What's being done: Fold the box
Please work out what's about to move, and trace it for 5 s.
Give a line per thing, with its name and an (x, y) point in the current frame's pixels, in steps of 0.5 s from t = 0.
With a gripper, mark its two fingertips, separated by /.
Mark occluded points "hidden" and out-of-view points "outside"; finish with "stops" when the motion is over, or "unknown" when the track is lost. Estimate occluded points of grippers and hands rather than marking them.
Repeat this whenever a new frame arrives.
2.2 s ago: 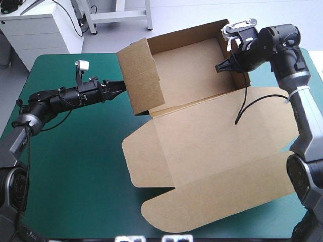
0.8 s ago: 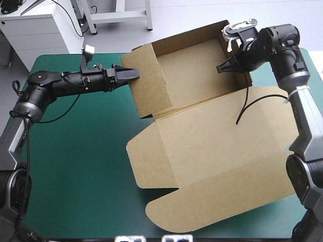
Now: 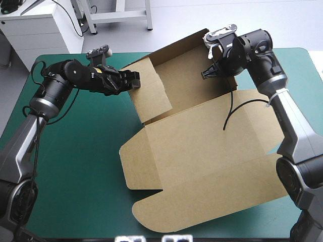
brown cardboard box: (198, 135) (198, 132) (198, 129) (200, 126) (197, 130) (189, 140) (185, 143) (184, 141) (185, 139) (191, 140) (197, 139)
left gripper: (140, 82)/(138, 85) (144, 81)/(140, 84) (148, 79)/(142, 83) (146, 82)/(139, 85) (139, 90)/(133, 91) (132, 97)/(127, 98) (132, 99)/(127, 100) (134, 99)/(129, 100) (139, 106)/(131, 107) (148, 110)/(135, 112) (151, 111)/(137, 112)
right gripper: (220, 69)/(224, 67) (219, 66)/(223, 65) (218, 64)/(223, 62) (220, 61)/(225, 60) (217, 67)/(222, 65) (208, 79)/(212, 78) (204, 92)/(208, 90) (204, 96)/(208, 95) (203, 99)/(208, 97) (204, 96)/(211, 94) (206, 92)/(215, 89)

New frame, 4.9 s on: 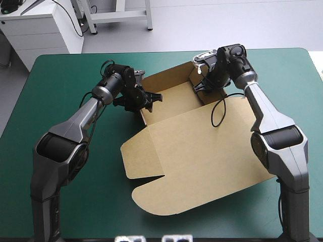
brown cardboard box: (196, 139) (198, 138) (199, 138) (199, 138) (199, 138) (199, 138) (199, 138) (199, 137) (199, 137) (200, 136) (218, 131)
left gripper: (151, 111)/(137, 112) (152, 110)/(138, 112) (147, 104)/(133, 106) (143, 94)/(128, 97) (132, 79)/(118, 82) (102, 74)/(85, 78) (77, 116)/(67, 117) (66, 149)/(62, 148) (59, 162)/(55, 161) (51, 175)/(47, 173) (48, 181)/(44, 179)
right gripper: (206, 91)/(215, 89) (206, 93)/(216, 90) (207, 93)/(217, 90) (212, 85)/(220, 82) (224, 65)/(230, 62) (237, 58)/(242, 56) (232, 69)/(240, 66) (224, 77)/(233, 75) (220, 83)/(227, 80) (216, 88)/(221, 86) (235, 92)/(240, 91)

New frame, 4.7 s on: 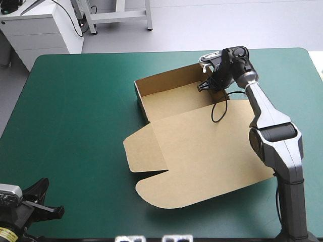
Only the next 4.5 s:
brown cardboard box: (200, 136) (230, 128) (261, 120) (285, 114) stops
right gripper: (214, 91)/(219, 89) (249, 93)/(255, 92) (284, 95)/(291, 95) (312, 97)/(319, 98) outside outside outside (282, 174)/(285, 173) (269, 181)/(272, 180) (269, 180)/(272, 179)

